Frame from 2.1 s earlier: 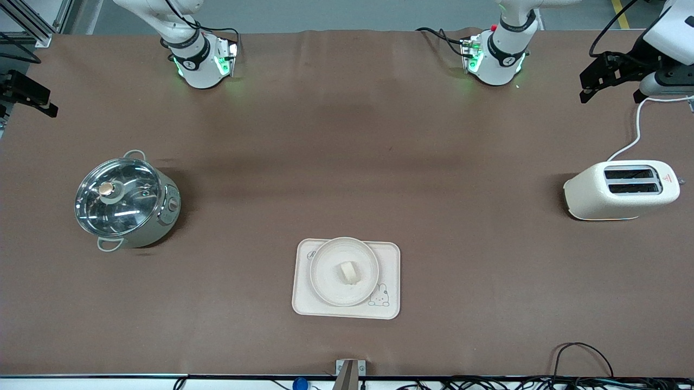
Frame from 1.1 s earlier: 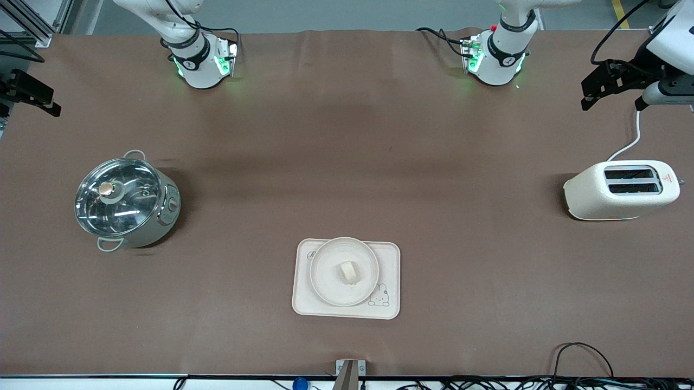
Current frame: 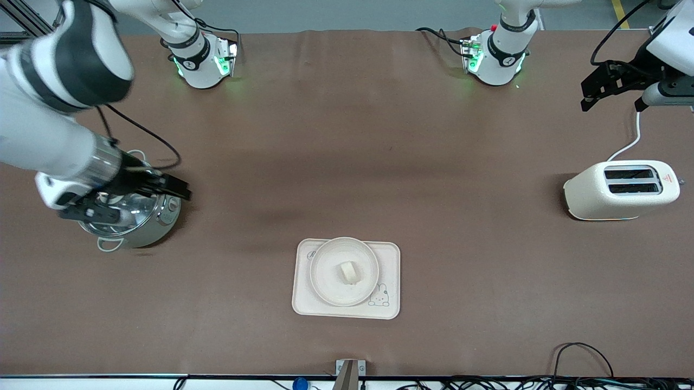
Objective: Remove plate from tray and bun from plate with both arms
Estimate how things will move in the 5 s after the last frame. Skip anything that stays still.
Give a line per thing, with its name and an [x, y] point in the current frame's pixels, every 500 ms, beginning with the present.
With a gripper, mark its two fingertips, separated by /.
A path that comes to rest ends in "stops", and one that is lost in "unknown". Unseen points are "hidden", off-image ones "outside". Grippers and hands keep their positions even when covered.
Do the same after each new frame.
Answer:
round white plate: [344, 272] [344, 272] [344, 272] [344, 272] [344, 272] [344, 272] [344, 272] [344, 272] [345, 274] [350, 275] [357, 264]
small white bun: [348, 272] [348, 272] [348, 272] [348, 272] [348, 272] [348, 272] [348, 272] [348, 273] [349, 276] [355, 279] [362, 267]
robot's left gripper: [585, 107]/[634, 108] [583, 108]/[632, 108] [579, 110]/[628, 111] [578, 112]/[627, 113] [576, 119]/[624, 120] [576, 120]/[624, 121] [577, 123]/[625, 124] [578, 123]/[626, 124] [579, 123]/[627, 124] [575, 122]/[623, 123] [563, 121]/[611, 122]
robot's right gripper: [151, 193]/[186, 195] [235, 223]/[265, 232] [279, 242]/[305, 253] [293, 257]/[317, 269] [300, 263]/[322, 274] [301, 265]/[320, 273] [304, 268]/[318, 272] [309, 269]/[318, 271] [312, 271]/[315, 271] [315, 273]/[317, 273] [328, 263]/[330, 263]

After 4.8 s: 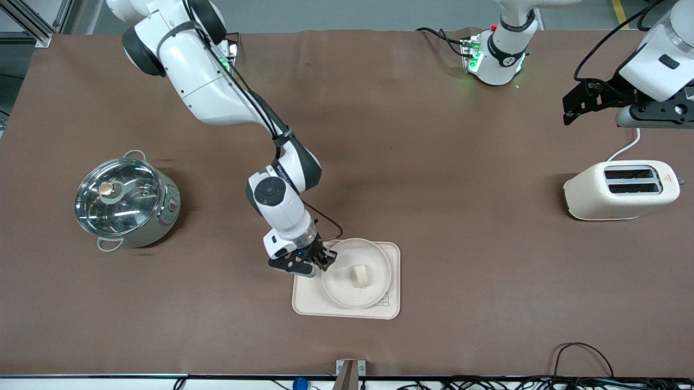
round white plate: [356, 273] [360, 250] [355, 225] [350, 208] stops
small white bun: [360, 276] [365, 253] [360, 228] [354, 210] [352, 206] [352, 206] [352, 206] hidden hidden hidden hidden
robot's left gripper: [567, 121]/[616, 123] [560, 123]/[608, 125] [554, 128]/[601, 129] [551, 129]/[598, 131] [531, 131]/[574, 130] [458, 151]/[497, 144] [389, 179]/[420, 167] [357, 200]/[380, 186] [337, 200]/[359, 191] [340, 205]/[359, 198] [346, 205]/[356, 201]
robot's right gripper: [324, 268]/[325, 269] [332, 246]/[333, 246] [327, 223]/[328, 223] [319, 204]/[320, 204] [313, 200]/[323, 200] [270, 191]/[298, 196] [172, 200]/[208, 203] [84, 178]/[125, 181] [30, 134]/[77, 139] [20, 124]/[67, 129] [25, 126]/[72, 129]

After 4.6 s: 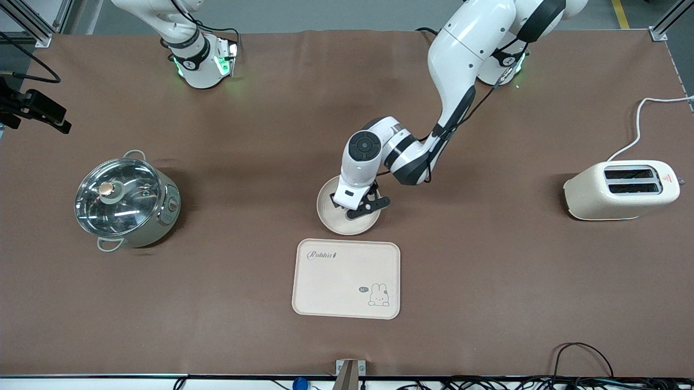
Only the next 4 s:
robot's left gripper: [341, 205]/[359, 198] [347, 206]/[355, 202] [376, 223]/[384, 218] [455, 246]/[462, 241] [471, 250]/[481, 243] [468, 256]/[490, 243] [497, 239]/[533, 229] [573, 178]/[620, 172] [581, 116]/[632, 114]

